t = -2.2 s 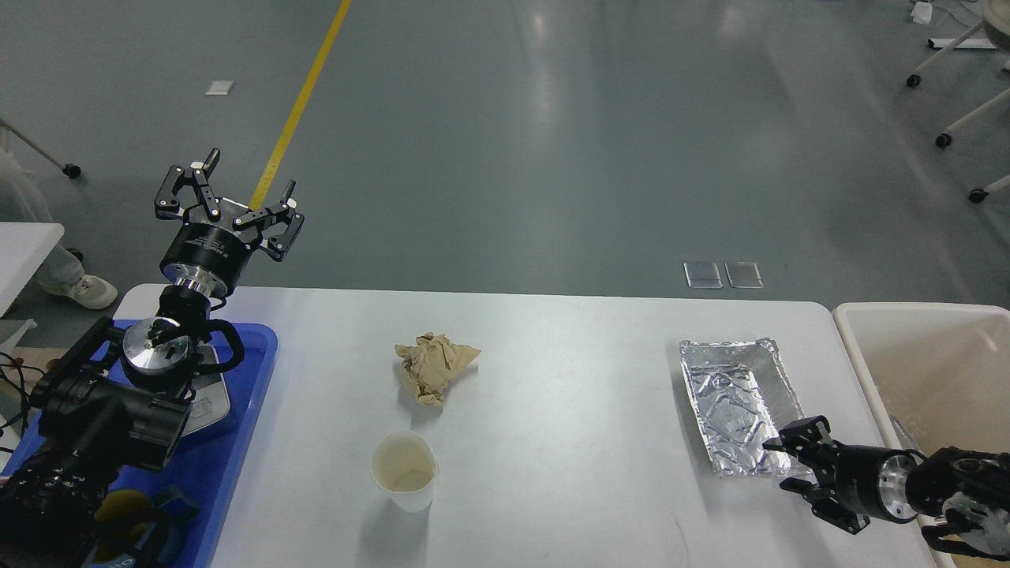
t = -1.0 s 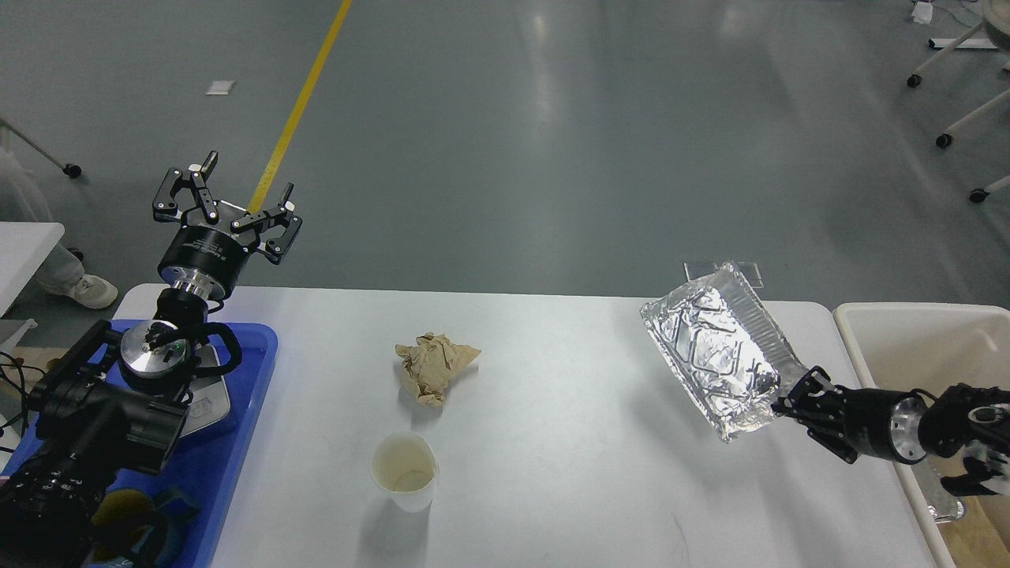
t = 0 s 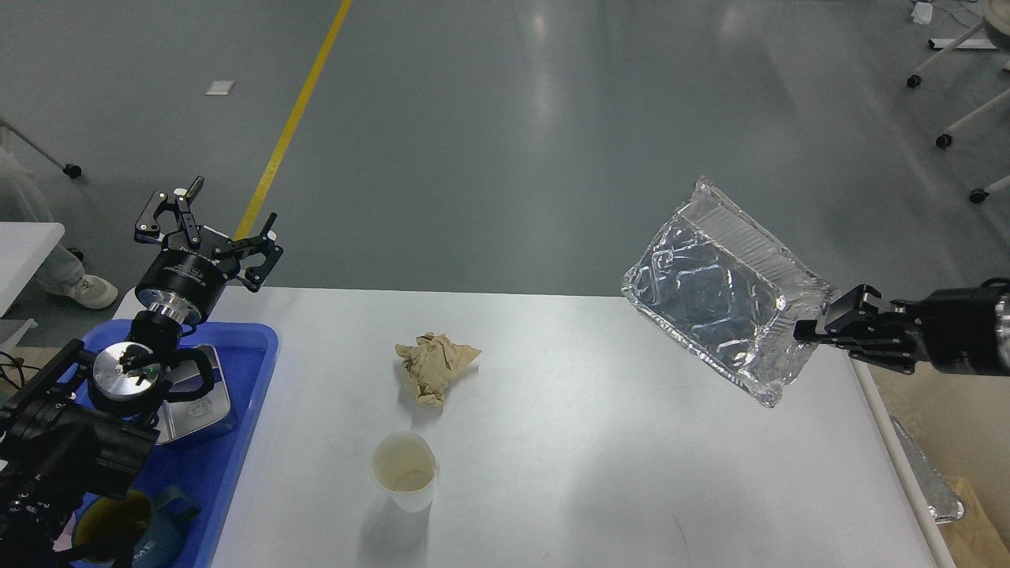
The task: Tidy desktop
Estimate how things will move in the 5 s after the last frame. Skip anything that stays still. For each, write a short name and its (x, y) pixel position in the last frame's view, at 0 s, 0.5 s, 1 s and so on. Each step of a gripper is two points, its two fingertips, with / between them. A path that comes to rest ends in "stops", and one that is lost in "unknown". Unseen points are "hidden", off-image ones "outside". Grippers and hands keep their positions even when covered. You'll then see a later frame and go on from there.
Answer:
aluminium foil tray: (726, 292) (650, 352) (596, 370) (586, 365) (591, 362) (593, 375) (598, 390) (604, 399) (609, 406) (608, 400) (609, 392)
robot's left gripper: (212, 181)/(276, 215) (215, 183)/(278, 218) (208, 188)/(270, 224) (210, 186)/(273, 225) (179, 176)/(247, 213) (175, 176)/(236, 220) (197, 196)/(242, 248) (174, 194)/(217, 249) (189, 211)/(208, 269) (144, 238)/(123, 284) (111, 266)/(75, 307)
robot's right gripper: (785, 328)/(785, 328) (693, 378)/(693, 378) (654, 373)/(654, 373) (650, 367)/(650, 367) (657, 363)/(657, 363) (647, 368)/(647, 368) (665, 383)/(665, 383) (669, 386)/(669, 386) (670, 382)/(670, 382) (670, 381)/(670, 381) (669, 373)/(669, 373)

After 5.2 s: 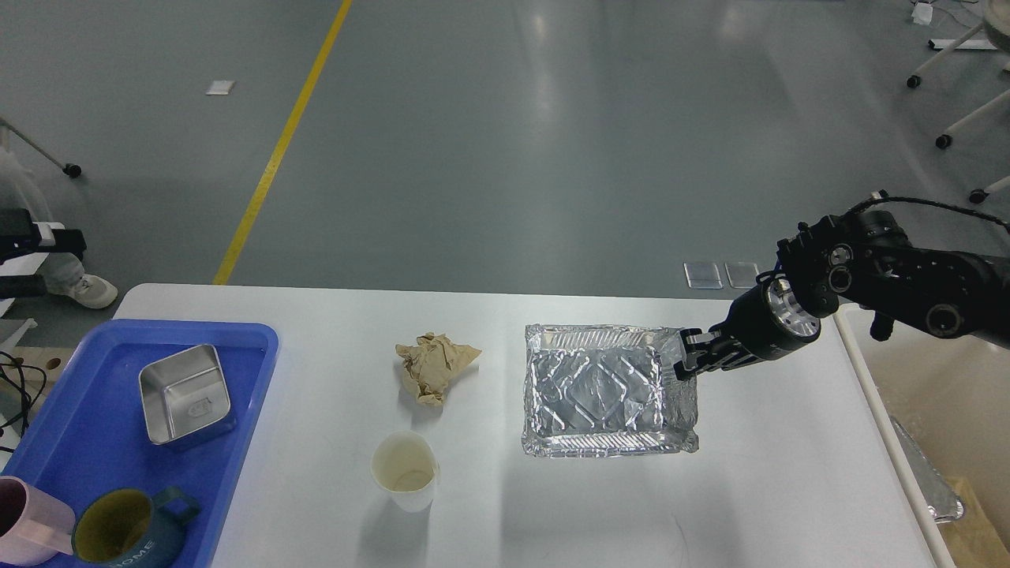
white paper cup: (406, 470) (406, 470) (406, 470) (406, 470) (406, 470) (404, 470) (399, 475) (399, 465) (423, 361) (462, 299) (537, 332)
robot's left gripper: (80, 228)/(41, 269) (136, 241)/(89, 271) (301, 333)/(254, 348) (351, 412)/(303, 410) (386, 436)/(341, 424) (385, 452)/(353, 438) (368, 450)/(366, 449) (370, 451)/(370, 451) (387, 339)/(387, 339) (410, 270)/(409, 269) (508, 307)/(507, 307)

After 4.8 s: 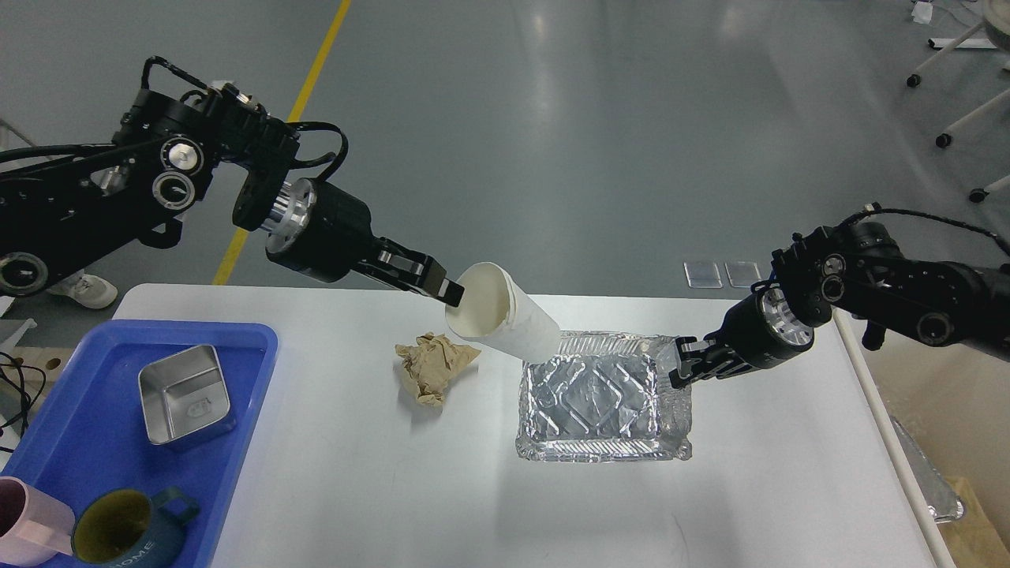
aluminium foil tray: (604, 396) (592, 397) (585, 395) (584, 397) (585, 397) (587, 397) (587, 401) (586, 396) (573, 404) (576, 400) (579, 394)
white paper cup: (502, 312) (587, 361) (604, 382) (593, 418) (591, 420) (593, 418) (595, 421) (593, 417) (586, 426) (590, 422) (593, 416)
robot's left gripper: (465, 290)/(464, 290) (554, 337)/(552, 337) (575, 361)/(566, 359) (592, 374)/(561, 368) (599, 344)/(559, 341) (453, 288)/(417, 293) (395, 250)/(365, 268) (249, 100)/(247, 143) (119, 60)/(159, 118) (98, 73)/(166, 125) (170, 149)/(209, 195)
robot's right gripper: (667, 380)/(667, 380) (656, 379)/(656, 379) (646, 373)/(646, 373) (646, 373)/(646, 373) (650, 375)/(650, 375) (651, 374)/(651, 374) (648, 376)/(648, 376) (646, 374)/(646, 374) (637, 387)/(637, 387) (635, 380)/(635, 380) (643, 378)/(643, 378)

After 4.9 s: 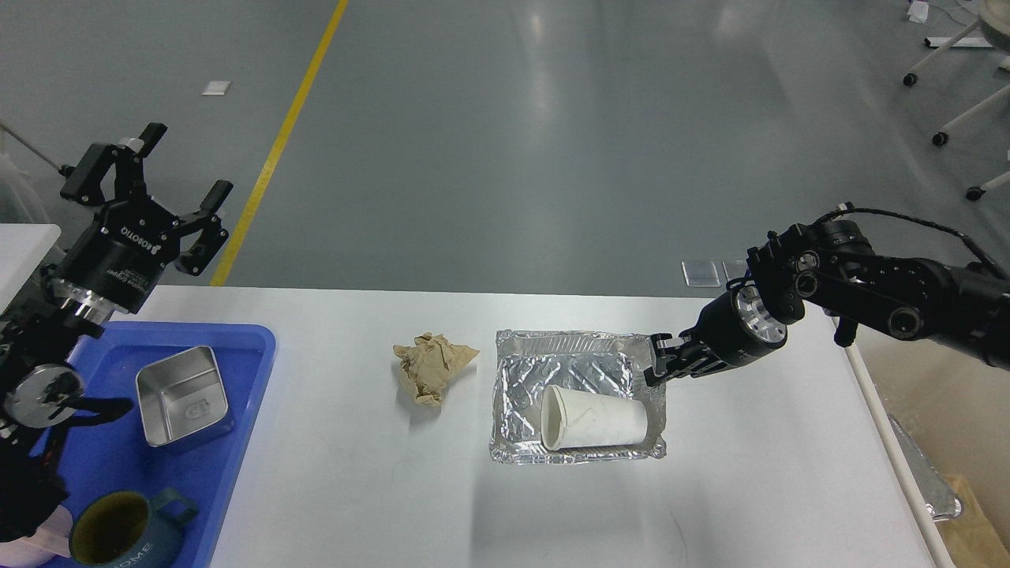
aluminium foil tray: (579, 396) (578, 388) (583, 382) (582, 377) (582, 379) (582, 380) (584, 378) (585, 374) (590, 372) stops
white paper cup: (593, 418) (593, 410) (599, 403) (598, 400) (599, 401) (600, 402) (602, 401) (603, 397) (607, 395) stops
crumpled brown paper: (436, 366) (436, 366) (436, 366) (436, 366) (436, 366) (436, 366) (436, 366) (437, 367) (440, 372) (443, 382) (400, 348)
robot's left gripper: (173, 117)/(229, 164) (144, 216)/(141, 260) (167, 309)/(118, 310) (124, 321)/(67, 303) (188, 325)/(139, 317) (276, 307)/(232, 304) (398, 325)/(357, 312) (441, 347)/(402, 328) (434, 367)/(421, 359) (435, 377)/(435, 377) (387, 340)/(387, 340)
robot's right gripper: (641, 379)/(641, 379) (642, 375)/(642, 375) (647, 364)/(647, 364) (647, 362)/(647, 362) (647, 366)/(647, 366) (647, 368)/(647, 368) (649, 366)/(649, 366) (649, 363)/(649, 363) (655, 361)/(655, 361) stops

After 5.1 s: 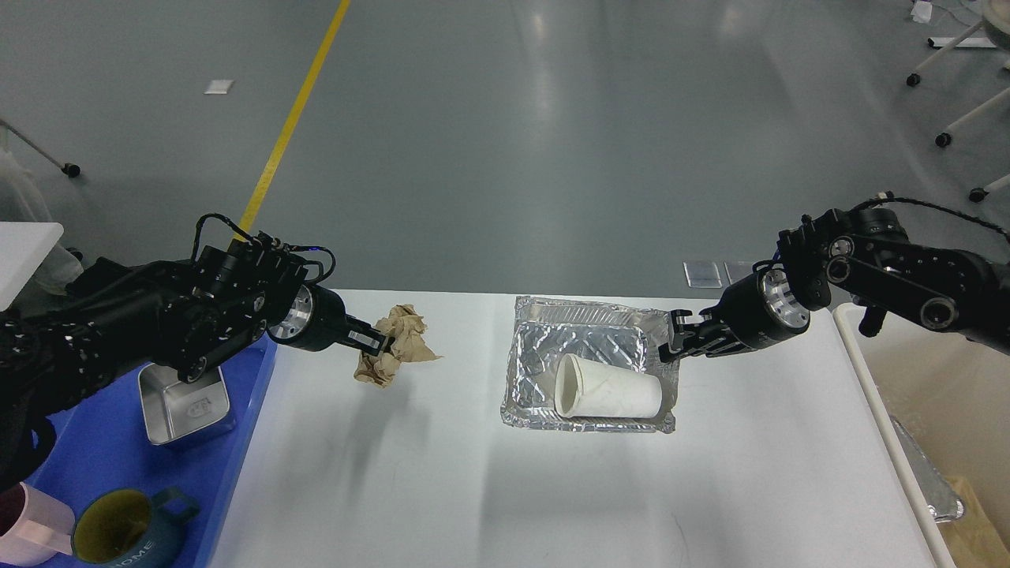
aluminium foil tray: (590, 364) (589, 363) (588, 363) (586, 367) (592, 375) (601, 387) (603, 387) (617, 384) (663, 358) (750, 325) (882, 321)
white paper cup: (608, 388) (606, 387) (605, 387) (603, 392) (609, 400) (618, 412) (619, 412) (632, 408) (678, 383) (753, 349) (869, 347)
crumpled brown paper: (395, 344) (434, 221) (502, 182) (587, 290) (613, 334) (614, 345) (641, 351) (657, 362) (702, 345) (792, 322) (925, 329)
robot's left gripper: (387, 337)/(387, 337) (412, 227)/(411, 227) (512, 162)/(511, 161) (586, 284)/(585, 282) (609, 326)/(607, 324) (613, 338)/(605, 327) (654, 341)/(620, 295) (675, 335)/(637, 289) (663, 210)/(613, 203) (558, 152)/(520, 172) (372, 123)/(363, 166)
robot's right gripper: (656, 354)/(656, 354) (655, 354)/(655, 354) (656, 352)/(656, 352) (652, 356)/(652, 356) (658, 365)/(658, 365) (665, 375)/(665, 375) (666, 373)/(666, 373) (673, 374)/(673, 374) (730, 354)/(730, 354) (811, 336)/(811, 336) (959, 368)/(959, 368)

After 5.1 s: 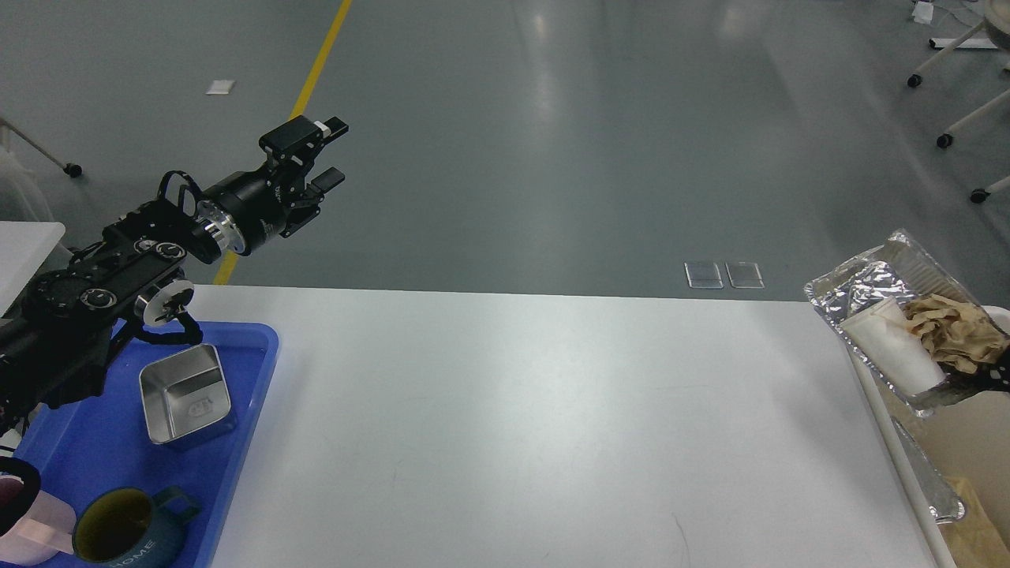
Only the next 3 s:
aluminium foil tray: (909, 322) (994, 372) (1000, 410) (963, 478) (956, 485) (949, 490) hidden
white paper cup: (893, 349) (986, 391) (1007, 432) (948, 497) hidden hidden hidden
crumpled brown paper: (953, 331) hidden hidden (982, 483) hidden hidden hidden
robot's left gripper: (342, 122)/(338, 168) (241, 103)/(263, 158) (168, 93)/(208, 148) (126, 78)/(178, 133) (79, 80)/(152, 127) (85, 79)/(160, 124) (167, 100)/(238, 139)
robot's right gripper: (971, 376)/(971, 376) outside outside outside outside (971, 284)/(930, 337) (852, 206)/(795, 244)

